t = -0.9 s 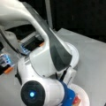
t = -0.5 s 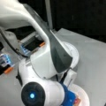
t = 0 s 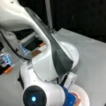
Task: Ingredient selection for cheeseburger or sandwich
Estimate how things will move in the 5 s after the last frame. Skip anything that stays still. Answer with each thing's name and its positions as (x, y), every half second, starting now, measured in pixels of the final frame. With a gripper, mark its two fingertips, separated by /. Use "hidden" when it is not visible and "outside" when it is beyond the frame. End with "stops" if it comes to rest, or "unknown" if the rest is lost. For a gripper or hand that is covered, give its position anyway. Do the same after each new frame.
red tomato slice: (73, 98) (73, 98) (73, 98) (73, 98) (73, 98) (77, 97) (78, 96) stops
gripper: (67, 96)/(68, 93) (67, 97)/(68, 95) (67, 97)/(68, 95) (67, 97)/(68, 95) (67, 97)/(69, 95) (66, 100)/(70, 92) (65, 104)/(71, 88) (64, 104)/(71, 88) (62, 102)/(70, 85) (62, 98)/(69, 80) (62, 84)/(70, 69)

